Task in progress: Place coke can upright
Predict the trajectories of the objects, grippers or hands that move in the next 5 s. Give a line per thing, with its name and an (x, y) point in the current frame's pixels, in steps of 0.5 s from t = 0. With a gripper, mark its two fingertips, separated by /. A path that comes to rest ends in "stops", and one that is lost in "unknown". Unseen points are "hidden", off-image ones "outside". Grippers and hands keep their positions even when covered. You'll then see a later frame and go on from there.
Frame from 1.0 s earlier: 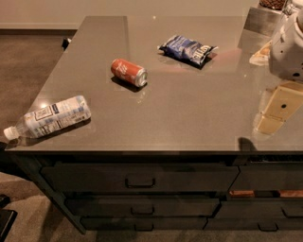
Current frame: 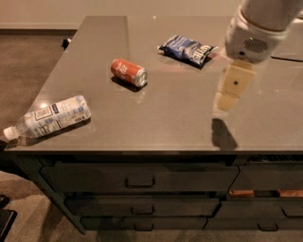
red coke can: (129, 73) (129, 73) (129, 73) (129, 73) (129, 73) (129, 73) (129, 72) (130, 67) (134, 55) (134, 45) (132, 35)
robot gripper: (220, 114)/(223, 54) (188, 98)/(201, 51) (157, 82)/(179, 48) (136, 81)/(167, 50) (123, 82)/(154, 54) (112, 83)/(144, 57) (112, 82)/(135, 59) (115, 76)/(130, 56) (117, 62)/(133, 44) (116, 47)/(129, 32) (115, 36)/(127, 22)

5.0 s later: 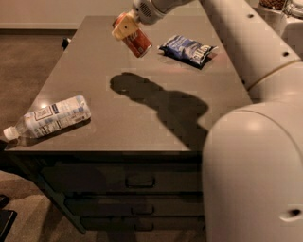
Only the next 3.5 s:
red coke can: (132, 35) (132, 39) (135, 51) (139, 51) (141, 49) (143, 51) (146, 53) (147, 54)
robot gripper: (115, 36)/(127, 22) (115, 38)/(127, 24) (118, 47)/(131, 33) (123, 45)/(138, 33) (127, 42)/(146, 32) (130, 45)/(149, 34) (132, 47)/(151, 36) (134, 49)/(153, 37)

